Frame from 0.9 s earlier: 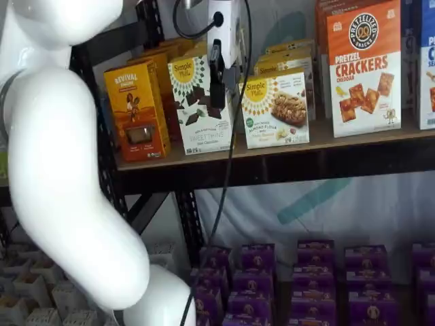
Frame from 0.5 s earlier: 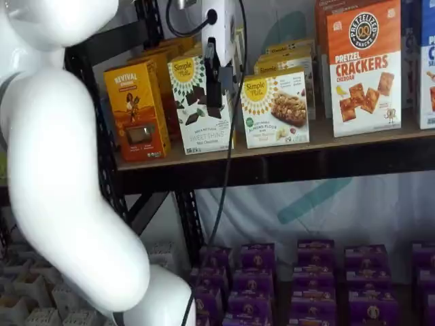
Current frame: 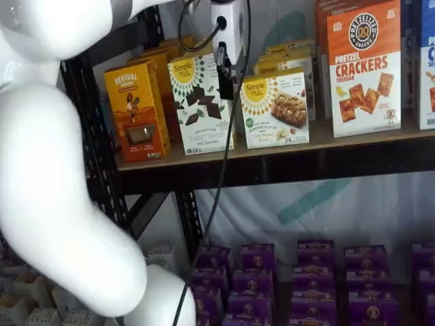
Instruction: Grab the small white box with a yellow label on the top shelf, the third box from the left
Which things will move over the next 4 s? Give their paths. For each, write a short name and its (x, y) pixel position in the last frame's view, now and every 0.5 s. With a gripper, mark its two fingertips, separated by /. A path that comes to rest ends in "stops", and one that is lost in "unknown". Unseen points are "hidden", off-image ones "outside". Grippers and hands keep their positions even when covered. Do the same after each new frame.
white and yellow almond flour bar box: (274, 109) (274, 109) (274, 109) (274, 109) (274, 109) (274, 109) (272, 111) (266, 114) (260, 118)
gripper: (228, 98)/(236, 71) (247, 95)/(253, 69) (251, 103)/(257, 82) (251, 108)/(257, 90) (253, 107)/(258, 93) (255, 106)/(258, 94) (255, 105)/(258, 96) (255, 106)/(257, 97) (243, 109)/(247, 101)

